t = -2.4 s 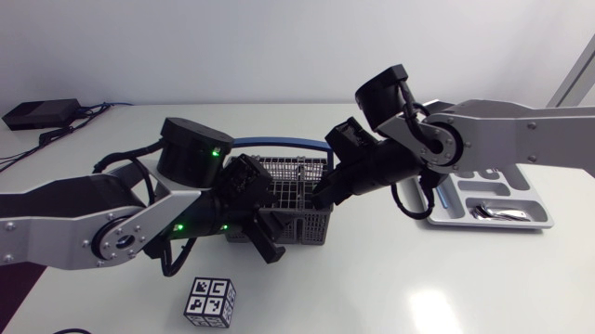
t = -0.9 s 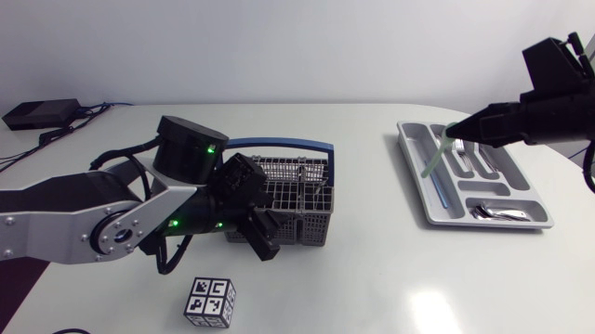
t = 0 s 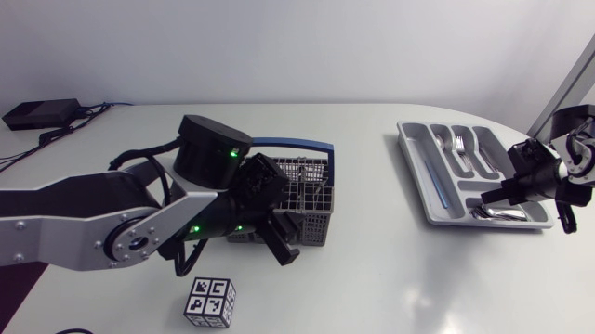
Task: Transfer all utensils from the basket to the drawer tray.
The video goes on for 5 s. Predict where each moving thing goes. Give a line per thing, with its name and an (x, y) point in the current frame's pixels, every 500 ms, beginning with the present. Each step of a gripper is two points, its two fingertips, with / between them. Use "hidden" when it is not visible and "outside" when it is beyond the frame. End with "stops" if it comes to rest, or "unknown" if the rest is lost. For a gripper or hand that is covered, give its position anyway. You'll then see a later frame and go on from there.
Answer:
small metal spoon: (319, 187) hidden hidden hidden hidden hidden hidden hidden (308, 150) (316, 168) (324, 187)
robot's left gripper: (284, 200)/(302, 222) (297, 184)/(315, 205) (306, 179)/(324, 200) (315, 174)/(328, 189) (316, 176)/(323, 184) (319, 181)/(320, 183) (320, 165)/(320, 165) (318, 153)/(318, 153) (300, 127)/(300, 127) (299, 146)/(299, 146) (310, 156)/(310, 156)
robot's right gripper: (502, 190)/(502, 190) (475, 202)/(506, 194) (468, 200)/(506, 189) (466, 199)/(505, 189) (466, 199)/(505, 188) (468, 198)/(507, 187) (468, 194)/(508, 183) (456, 184)/(497, 170) (407, 187)/(445, 163) (351, 213)/(382, 180) (312, 200)/(339, 171)

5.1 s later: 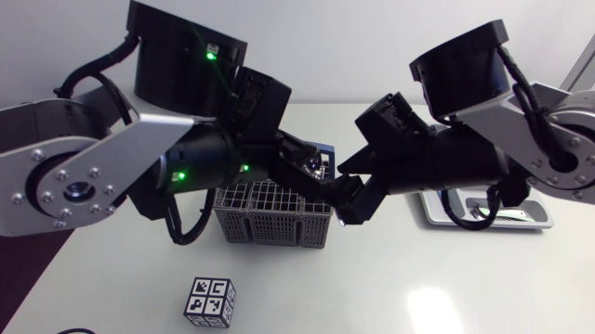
small metal spoon: (325, 190) (330, 192) (333, 194) (365, 206) (452, 208) (496, 213) (497, 214) (498, 214) (499, 214) hidden (499, 214)
robot's left gripper: (310, 153)/(310, 153) (311, 154)/(311, 154) (307, 148)/(316, 153) (259, 104)/(290, 115) (212, 116)/(242, 127) (191, 133)/(220, 145) (181, 139)/(211, 152) (174, 147)/(204, 160) (135, 152)/(171, 166) (98, 169)/(146, 184) (80, 193)/(132, 203)
robot's right gripper: (308, 196)/(334, 170) (311, 185)/(319, 177) (311, 185)/(311, 185) (346, 200)/(346, 200) (435, 210)/(435, 209) (484, 208)/(484, 208) (498, 203)/(498, 203) (490, 217)/(493, 188) (449, 201)/(465, 164) (425, 191)/(457, 158) (455, 187)/(509, 164)

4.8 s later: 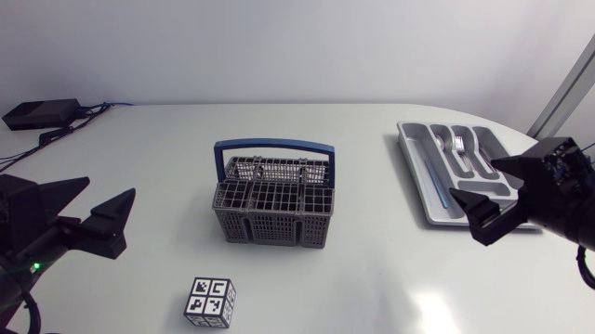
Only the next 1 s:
robot's left gripper: (85, 183)/(135, 196) (76, 207)/(128, 212) (70, 208)/(123, 210)
robot's right gripper: (440, 189)/(484, 160) (458, 193)/(515, 178) (461, 202)/(516, 197)

